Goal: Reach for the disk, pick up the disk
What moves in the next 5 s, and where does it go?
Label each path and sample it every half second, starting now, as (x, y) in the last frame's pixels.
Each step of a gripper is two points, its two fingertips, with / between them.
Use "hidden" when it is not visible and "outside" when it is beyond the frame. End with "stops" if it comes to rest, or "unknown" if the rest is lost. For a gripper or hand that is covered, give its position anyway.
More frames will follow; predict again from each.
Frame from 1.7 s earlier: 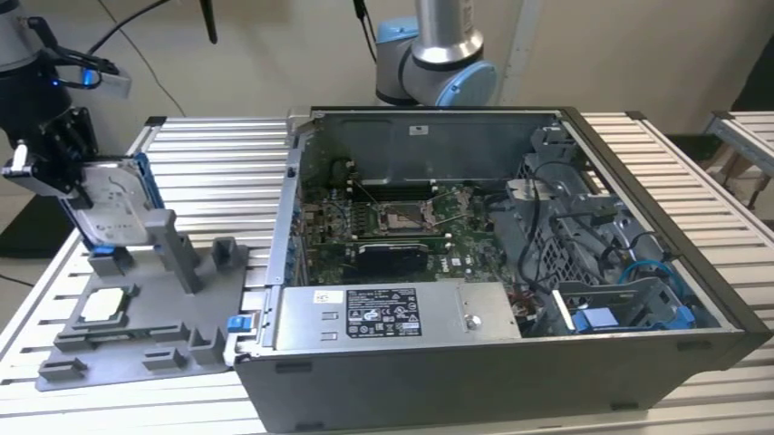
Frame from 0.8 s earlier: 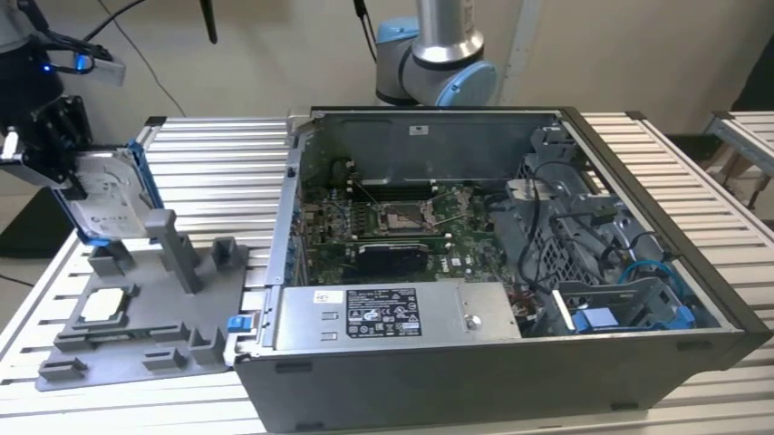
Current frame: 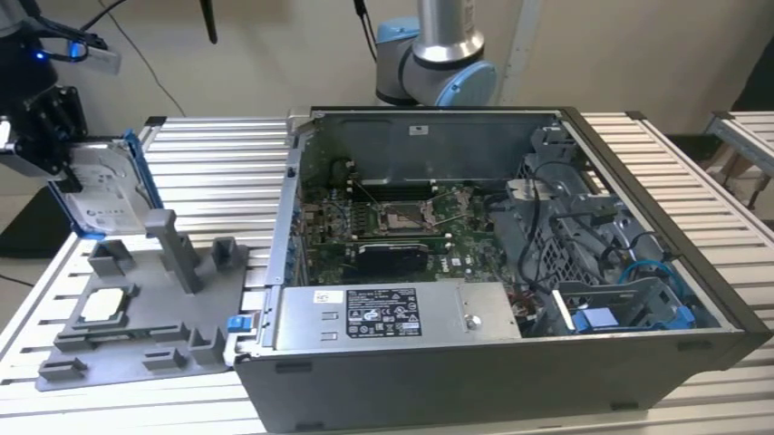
hard disk in blue caddy: (108, 186) (105, 182) (102, 177) (100, 173) (97, 169) (95, 165) (93, 160) (90, 156) (88, 151) (86, 146) (83, 140)
gripper: (88, 195)/(88, 195) (86, 190)/(86, 190) (83, 187)/(83, 187) (81, 183)/(81, 183) (79, 179)/(79, 179) (77, 175)/(77, 175) (74, 172)/(74, 172) (72, 167)/(72, 167) (69, 162)/(69, 162) (66, 158)/(66, 158) (63, 152)/(63, 152)

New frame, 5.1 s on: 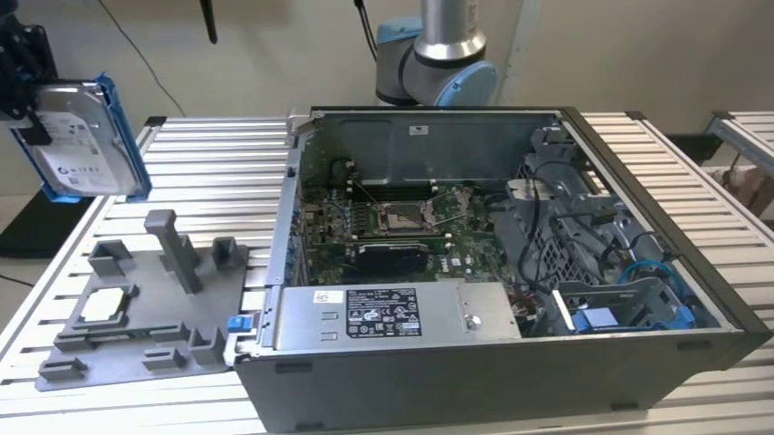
hard disk in blue caddy: (82, 139) (79, 130) (75, 121) (71, 112) (63, 92) (53, 74) (45, 57) (38, 42) (31, 30) (29, 26) (27, 21)
gripper: (61, 150)/(61, 150) (56, 141)/(56, 141) (58, 139)/(58, 139) (51, 125)/(51, 125) (40, 107)/(40, 107) (30, 90)/(30, 90) (20, 73)/(20, 73) (9, 55)/(9, 55) (4, 46)/(4, 46) outside outside

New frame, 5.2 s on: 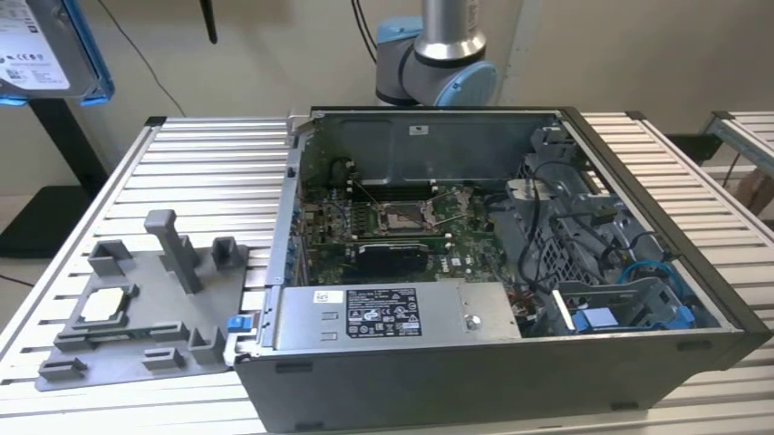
hard disk in blue caddy: (27, 19) (33, 19) (45, 19) (56, 19) (66, 19) (78, 19) (90, 19) (102, 19) (113, 19) (125, 19) (137, 19)
gripper: (1, 35)/(1, 35) (10, 35)/(10, 35) (22, 35)/(22, 35) (34, 35)/(34, 35) (45, 35)/(45, 35) (59, 35)/(59, 35) (73, 35)/(73, 35) (85, 35)/(85, 35) (97, 35)/(97, 35) (109, 35)/(109, 35) (122, 36)/(122, 36)

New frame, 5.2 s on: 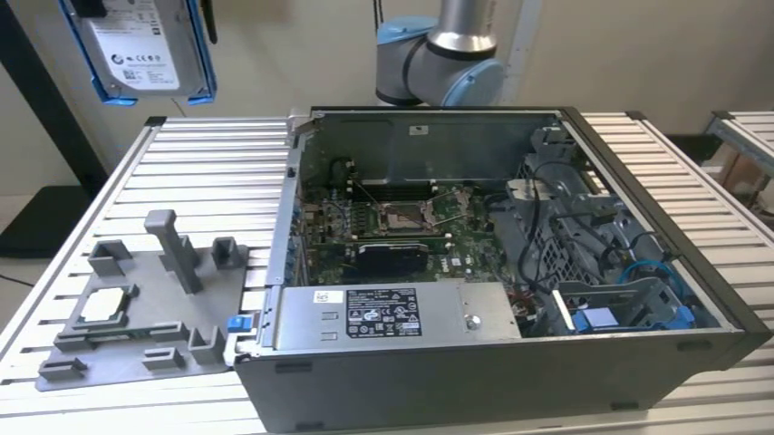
hard disk in blue caddy: (141, 19) (153, 20) (165, 20) (176, 21) (186, 21) (197, 21) (207, 21) (218, 21) (228, 21) (239, 21) (250, 21)
gripper: (127, 36)/(127, 36) (139, 36)/(139, 36) (151, 36)/(151, 36) (163, 37)/(163, 37) (175, 37)/(175, 37) (186, 37)/(186, 37) (197, 38)/(197, 38) (208, 38)/(208, 38) (219, 38)/(219, 38) (231, 38)/(231, 38) (243, 38)/(243, 38)

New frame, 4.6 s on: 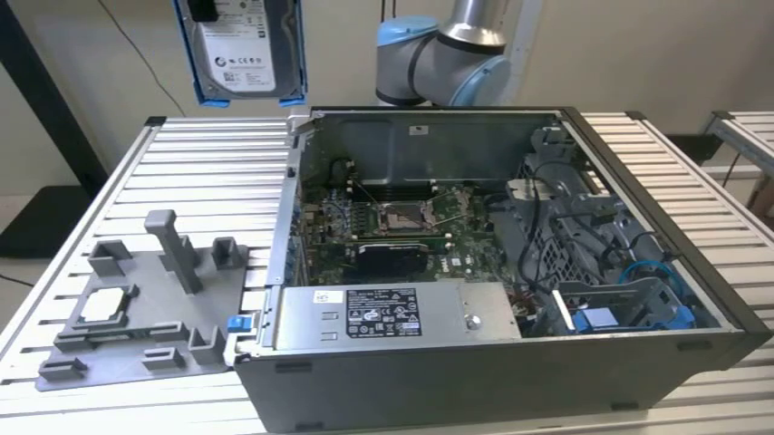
hard disk in blue caddy: (241, 21) (252, 21) (263, 21) (272, 21) (282, 21) (291, 22) (308, 22) (325, 22) (339, 22) (355, 22) (373, 23)
gripper: (234, 38)/(234, 38) (245, 39)/(245, 39) (255, 39)/(255, 39) (262, 39)/(262, 39) (271, 39)/(271, 39) (285, 40)/(285, 40) (301, 40)/(301, 40) (316, 40)/(316, 40) (331, 40)/(331, 40) (347, 40)/(347, 40) (363, 40)/(363, 40)

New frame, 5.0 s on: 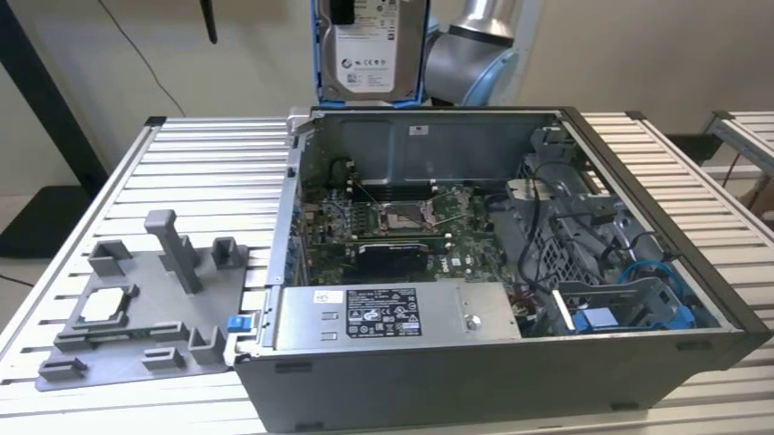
hard disk in blue caddy: (373, 23) (387, 23) (402, 23) (418, 23) (433, 23) (449, 23) (462, 24) (474, 24) (485, 24) (496, 25) (507, 25)
gripper: (363, 40)/(363, 40) (378, 41)/(378, 41) (393, 41)/(393, 41) (408, 41)/(408, 41) (423, 41)/(423, 41) (437, 41)/(437, 41) (449, 41)/(449, 41) (461, 42)/(461, 42) (473, 42)/(473, 42) (484, 42)/(484, 42) (494, 42)/(494, 42)

